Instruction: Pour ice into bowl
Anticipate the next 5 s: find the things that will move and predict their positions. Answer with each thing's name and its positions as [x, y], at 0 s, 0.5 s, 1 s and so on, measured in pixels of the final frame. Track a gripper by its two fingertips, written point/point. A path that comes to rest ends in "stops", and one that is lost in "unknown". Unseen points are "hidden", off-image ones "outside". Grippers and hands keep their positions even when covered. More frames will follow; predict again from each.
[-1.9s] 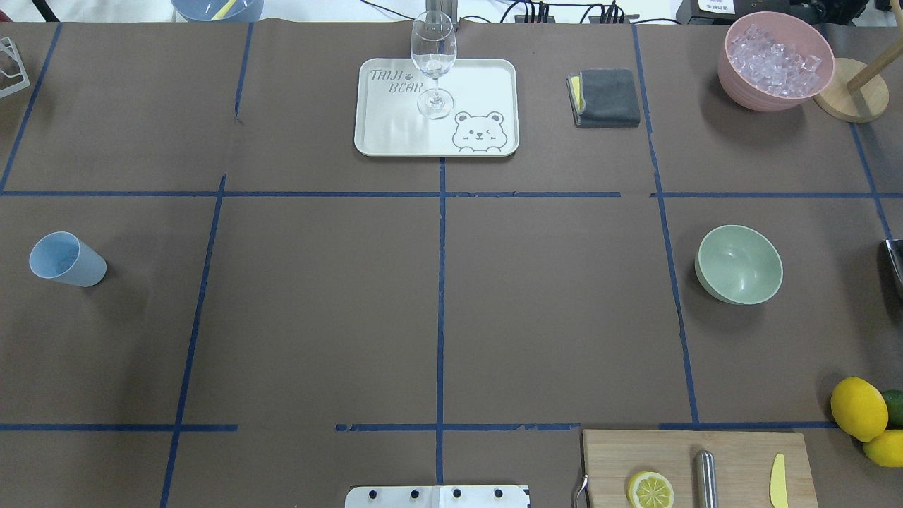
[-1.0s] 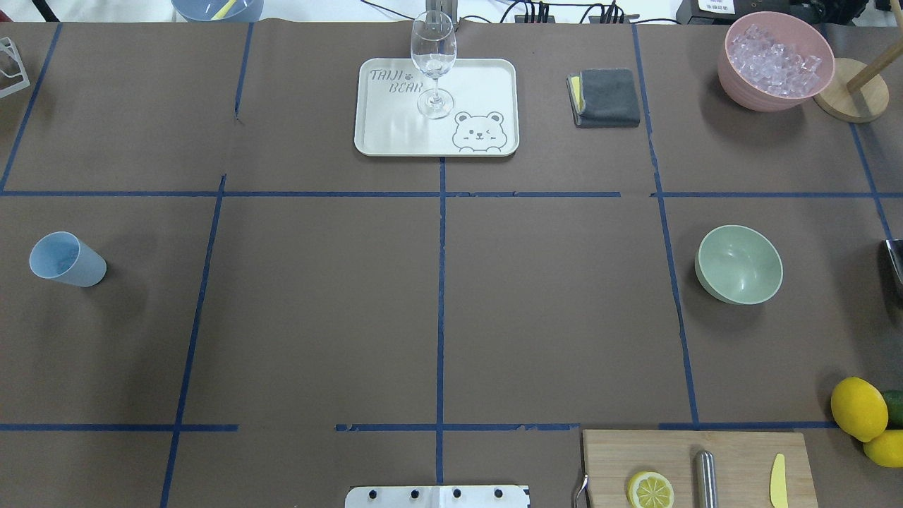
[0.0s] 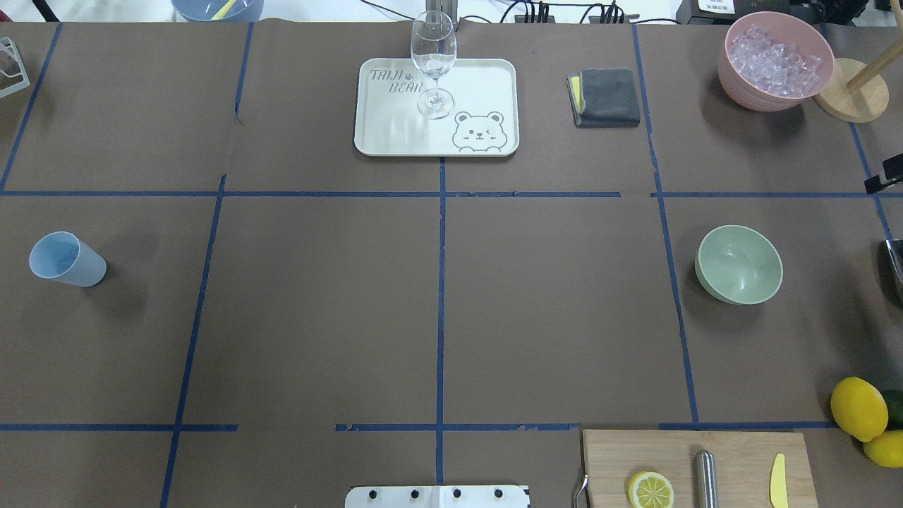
green bowl: [738, 265] [738, 265] [738, 265] [738, 265] [739, 265] [736, 260] [682, 247] [578, 238] [477, 244] [394, 252] [352, 262]
robot's left gripper: outside outside/[11, 242] outside/[12, 252] outside/[9, 253] outside/[9, 254] outside/[14, 259] outside/[5, 276] outside/[34, 297] outside/[49, 310] [7, 306]/[66, 299] [22, 295]/[80, 289]
robot's right gripper: [869, 189]/outside [806, 207]/[851, 217] [757, 249]/[801, 256] [748, 281]/[792, 285] [759, 284]/[775, 285] [770, 273]/[772, 273] [717, 250]/[719, 251] [597, 254]/[600, 254] [494, 265]/[497, 265] [426, 255]/[428, 256] [391, 274]/[394, 274]

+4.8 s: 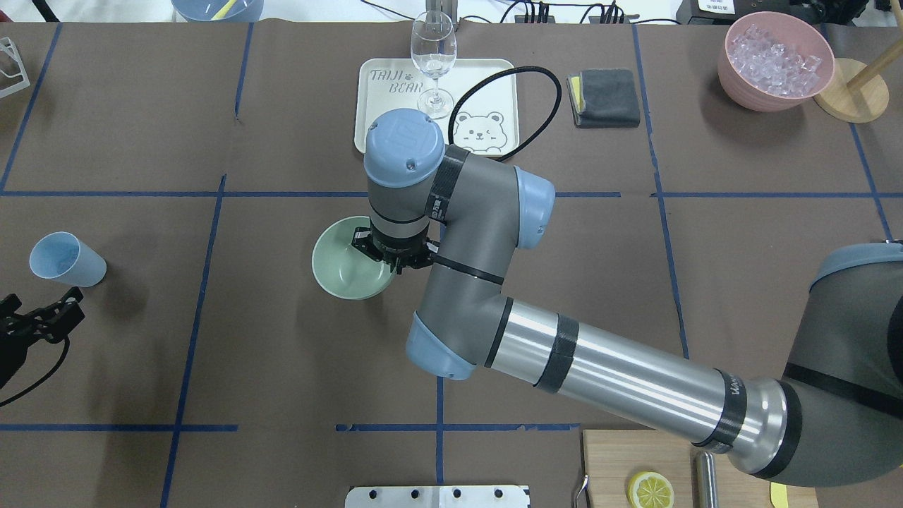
light blue cup: [68, 260] [68, 260] [68, 260] [68, 260] [68, 260] [68, 260] [66, 258] [67, 252] [71, 232] [106, 208] [142, 184]
small batch of ice cubes: hidden hidden hidden hidden hidden hidden hidden [73, 257] [77, 239] [110, 215] [146, 191]
robot's left gripper: [17, 298]/[75, 291] [23, 292]/[81, 287] [34, 293]/[91, 287] [45, 290]/[101, 286] [40, 280]/[97, 276] [46, 267]/[102, 261] [35, 261]/[92, 255] [45, 252]/[100, 246] [58, 232]/[102, 231] [70, 198]/[115, 203] [133, 177]/[177, 188]
robot's right gripper: [397, 267]/[400, 267] [385, 281]/[389, 281] [358, 277]/[393, 284] [337, 272]/[391, 283] [348, 257]/[403, 269] [400, 232]/[455, 243] [443, 221]/[498, 230] [461, 221]/[516, 229] [468, 216]/[523, 225] [480, 221]/[536, 230] [502, 228]/[559, 237]

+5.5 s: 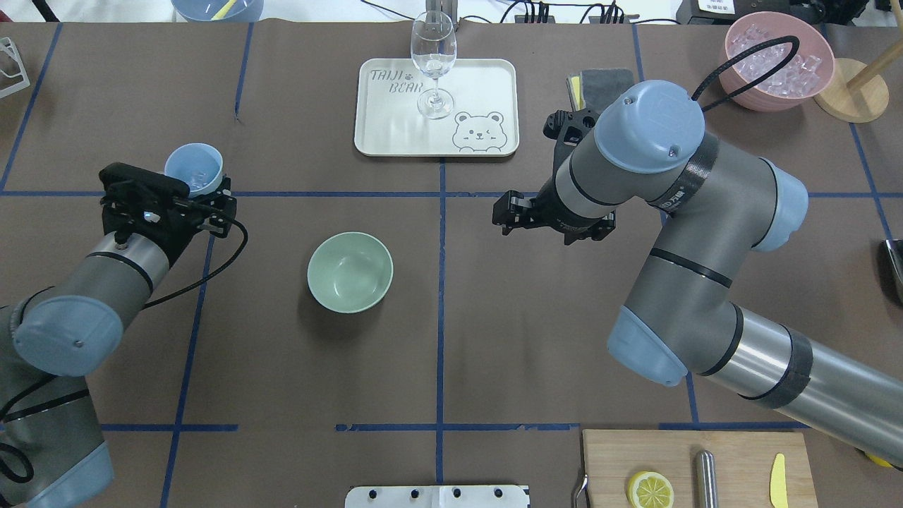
light blue cup: [196, 172] [239, 202] [262, 221] [283, 238] [277, 240] [276, 234] [277, 226] [274, 222] [275, 219] [279, 220] [284, 230]
small batch of ice cubes: [199, 179] [238, 207] [261, 227] [283, 244] hidden hidden [350, 268] [352, 276] stops
robot's left gripper: [181, 168]/[224, 181] [217, 194]/[261, 209] [255, 211]/[292, 233] [264, 212]/[290, 239] [266, 211]/[281, 237] [273, 207]/[277, 233] [280, 198]/[276, 223] [278, 194]/[270, 218] [278, 190]/[271, 215] [280, 188]/[278, 217] [279, 198]/[290, 233]

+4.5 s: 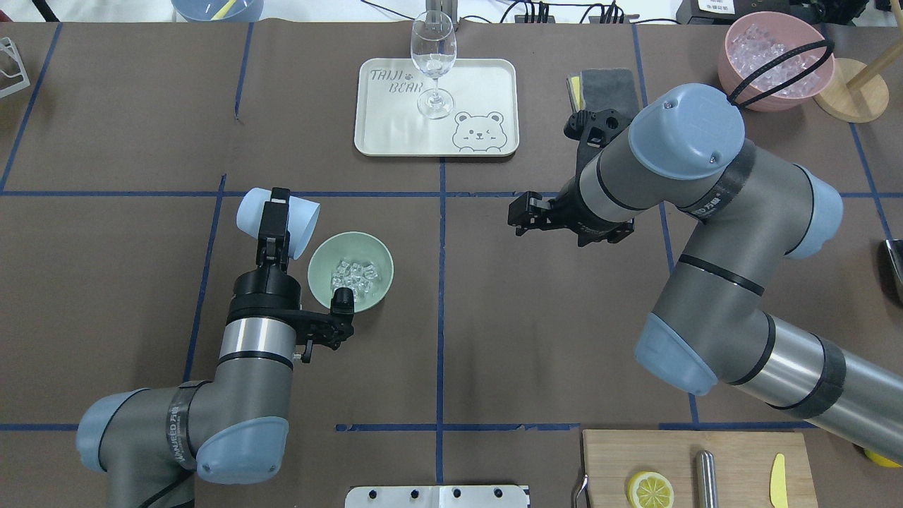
light blue cup: [279, 220] [284, 230] [255, 231] [177, 242] [129, 251] [87, 256] [62, 252] [62, 250] [62, 249] [65, 252] [68, 256]
robot's left gripper: [281, 189]/[279, 219] [278, 200]/[290, 235] [242, 205]/[272, 238] [150, 221]/[191, 249] [108, 245]/[148, 268] [83, 244]/[125, 257] [57, 246]/[98, 249] [60, 249]/[96, 248] stops
robot's right gripper: [520, 230]/[576, 240] [518, 230]/[575, 240] [515, 230]/[572, 240] [512, 232]/[569, 243] [509, 233]/[566, 245] [505, 235]/[562, 247] stops

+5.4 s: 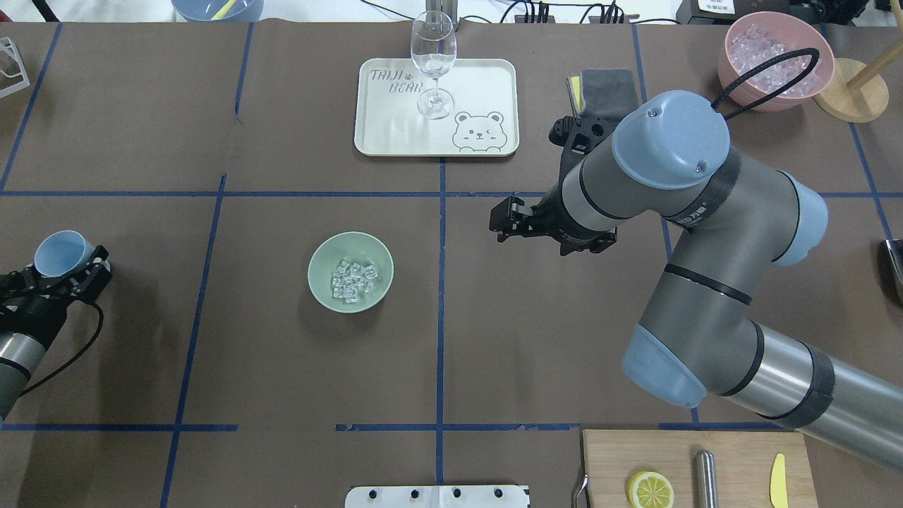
green bowl: [350, 272] [350, 272] [350, 272] [350, 272] [350, 272] [350, 272] [350, 272] [350, 272] [351, 272] [369, 247] [508, 196]
small batch of ice cubes: [354, 281] [354, 281] [354, 281] [354, 281] [354, 281] [354, 281] [354, 281] [355, 281] [355, 281] [370, 260] [501, 212]
robot's left gripper: [51, 253]/[102, 249] [45, 263]/[96, 260] [32, 277]/[83, 275] [16, 289]/[69, 294] outside/[45, 294] outside/[41, 264] outside/[42, 244] outside/[9, 218] outside/[16, 210] outside outside
robot's right gripper: [501, 237]/[559, 249] [501, 237]/[559, 249] [501, 238]/[558, 250] [483, 254]/[541, 266] [444, 255]/[501, 267] [403, 247]/[459, 259] [373, 254]/[426, 264] [371, 273]/[420, 282] [388, 280]/[396, 282] [392, 260]/[395, 261] [532, 209]/[535, 210]

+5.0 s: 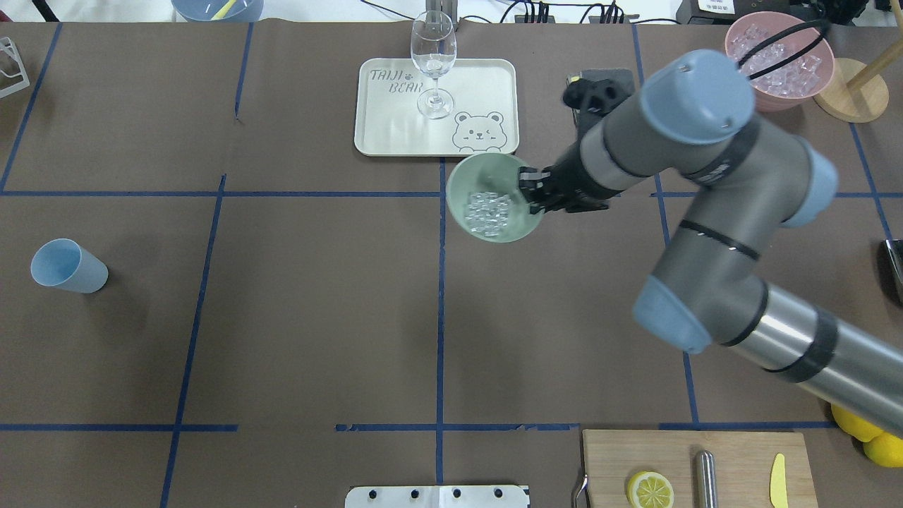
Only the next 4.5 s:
green bowl: [495, 198] [639, 183] [742, 230] [782, 259] [786, 263] stops
small batch of ice cubes: [488, 213] [628, 198] [728, 243] [767, 270] [770, 274] stops
robot's right gripper: [517, 213]/[520, 214] [690, 190]/[693, 190] [788, 237]/[791, 237] [812, 259]/[815, 258] [816, 264]/[818, 264] [805, 262]/[836, 261] [848, 245]/[900, 236] outside outside outside

